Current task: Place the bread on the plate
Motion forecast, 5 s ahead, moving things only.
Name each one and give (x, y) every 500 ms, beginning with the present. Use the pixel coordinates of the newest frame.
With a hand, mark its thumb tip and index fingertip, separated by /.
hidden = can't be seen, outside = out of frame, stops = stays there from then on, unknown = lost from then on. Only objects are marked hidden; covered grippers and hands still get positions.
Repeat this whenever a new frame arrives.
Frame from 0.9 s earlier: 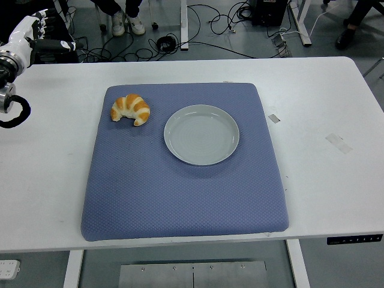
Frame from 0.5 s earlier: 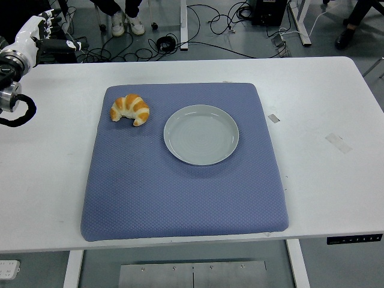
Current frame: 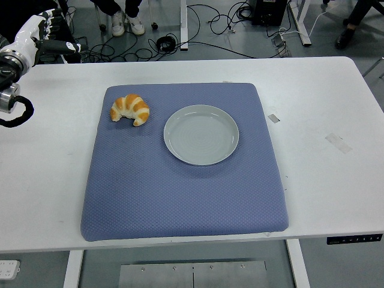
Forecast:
white and black robot hand: (83, 49)/(62, 11) (94, 55)/(80, 12) (108, 65)/(98, 22) (122, 84)/(120, 43) (125, 101)/(131, 62) (122, 108)/(132, 70) (120, 111)/(131, 73) (121, 115)/(135, 80) (122, 117)/(138, 82) (124, 120)/(140, 86) (128, 121)/(142, 92)

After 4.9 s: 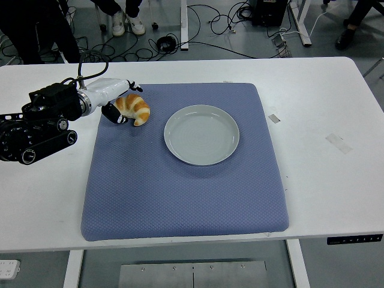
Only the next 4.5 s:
croissant: (130, 109) (131, 110) (134, 98) (166, 100) (190, 112) (194, 120) (194, 125) (193, 131) stops
white and black robot hand: (127, 121)/(142, 91) (130, 121)/(144, 97) (133, 108)/(145, 87) (165, 108)/(179, 89) (188, 120)/(204, 101) (191, 128)/(209, 107) (191, 129)/(210, 100) (184, 101)/(196, 53) (129, 50)/(120, 4) (91, 39)/(68, 6)

